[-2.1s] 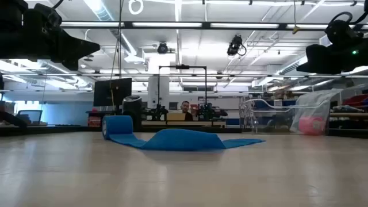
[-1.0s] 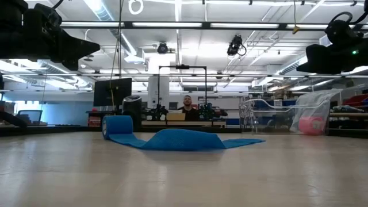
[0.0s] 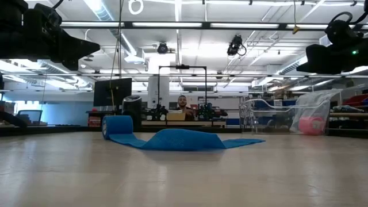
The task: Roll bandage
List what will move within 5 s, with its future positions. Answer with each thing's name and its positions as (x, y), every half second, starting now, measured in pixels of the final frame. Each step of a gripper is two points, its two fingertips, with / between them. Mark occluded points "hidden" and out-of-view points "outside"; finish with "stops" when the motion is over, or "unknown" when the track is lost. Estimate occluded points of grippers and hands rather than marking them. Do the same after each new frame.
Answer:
blue bandage roll: (173, 137) (173, 137) (173, 137) (173, 137) (173, 137) (173, 137) (173, 137) (173, 137) (173, 137) (176, 136) (194, 132)
robot's left gripper: (98, 47)/(98, 47) (98, 47)/(98, 47) (98, 47)/(98, 47) (99, 45)/(98, 45) (97, 28)/(97, 28) (99, 39)/(98, 37) (99, 46)/(98, 45) (99, 46)/(98, 45) (99, 52)/(98, 51) stops
robot's right gripper: (297, 68)/(298, 68) (295, 66)/(296, 66) (285, 47)/(285, 48) (283, 66)/(281, 69) (277, 99)/(276, 103) (249, 118)/(251, 119) (253, 137)/(254, 136) (253, 138)/(255, 139) (255, 140)/(255, 140) (244, 123)/(244, 123) (260, 71)/(260, 72)

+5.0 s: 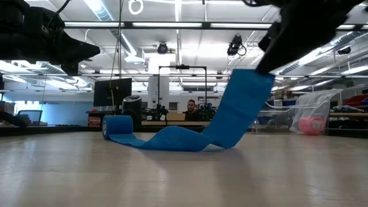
blue bandage roll: (194, 132) (219, 129) (227, 146) (230, 152) (230, 152) (230, 152) (230, 152) (230, 152) (230, 152) (230, 152) (233, 157)
robot's right gripper: (260, 71)/(260, 72) (325, 57)/(324, 58) outside/(341, 59) (344, 140)/(343, 140) outside outside/(366, 153) outside outside outside outside outside

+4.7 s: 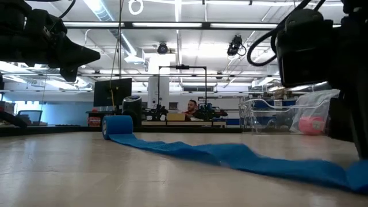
blue bandage roll: (231, 154) (234, 159) (236, 158) (236, 159) (236, 160) (236, 160) (236, 160) (234, 159) stops
robot's left gripper: (99, 58)/(98, 56) (99, 57)/(98, 56) (96, 53)/(95, 51) (87, 23)/(87, 22) (109, 13)/(108, 13) (173, 41)/(173, 41) (235, 123)/(235, 123) (245, 154)/(245, 154) stops

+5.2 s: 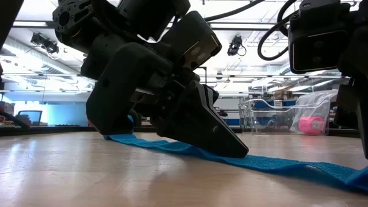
blue bandage roll: (232, 159) (232, 157) (231, 155) (228, 151) (215, 145) (211, 143) stops
robot's left gripper: (243, 155)/(243, 155) (244, 154)/(244, 154) (243, 154)/(243, 154) (241, 153)/(241, 153) (236, 145)/(236, 145) (236, 142)/(236, 142) (237, 141)/(237, 141) (237, 141)/(237, 141) (235, 127)/(236, 127) (183, 75)/(184, 74) (110, 91)/(110, 90)
robot's right gripper: outside outside outside outside (330, 105)/(321, 110) (315, 121)/(306, 121) (314, 133)/(307, 130) (306, 132)/(299, 129) (308, 93)/(301, 94) (295, 86)/(289, 89) (269, 89)/(264, 91)

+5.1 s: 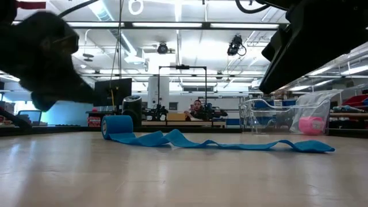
blue bandage roll: (212, 143) (212, 143) (212, 143) (213, 143) (216, 144) (218, 144) (207, 125) (194, 102) (176, 79) (145, 50) (156, 31)
robot's left gripper: (99, 101)/(99, 101) (96, 115)/(98, 112) (102, 125)/(108, 118) (106, 126)/(113, 119) (115, 121)/(121, 114) (122, 129)/(128, 122) (143, 126)/(147, 123) (156, 47)/(156, 46) outside outside outside
robot's right gripper: (268, 88)/(263, 91) (263, 81)/(259, 84) (262, 78)/(257, 82) (257, 73)/(253, 76) (253, 69)/(249, 73) (248, 62)/(244, 66) (245, 59)/(241, 63) (276, 3)/(267, 13) outside (239, 42)/(236, 48) (206, 50)/(203, 64)

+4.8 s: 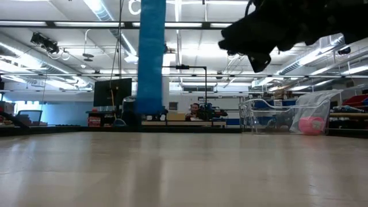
blue bandage roll: (152, 37) (161, 25) (164, 17) (158, 15) (150, 22) (153, 22) (156, 17) (154, 12) hidden (167, 5) (157, 12)
robot's left gripper: outside outside outside outside outside outside outside outside outside (149, 1)/(149, 1) (145, 22)/(144, 22)
robot's right gripper: (222, 35)/(219, 45) (190, 70)/(189, 85) (146, 61)/(146, 81) (153, 63)/(153, 64) (159, 83)/(162, 97) (158, 63)/(158, 81) (143, 66)/(143, 82) (141, 65)/(142, 65) outside outside outside

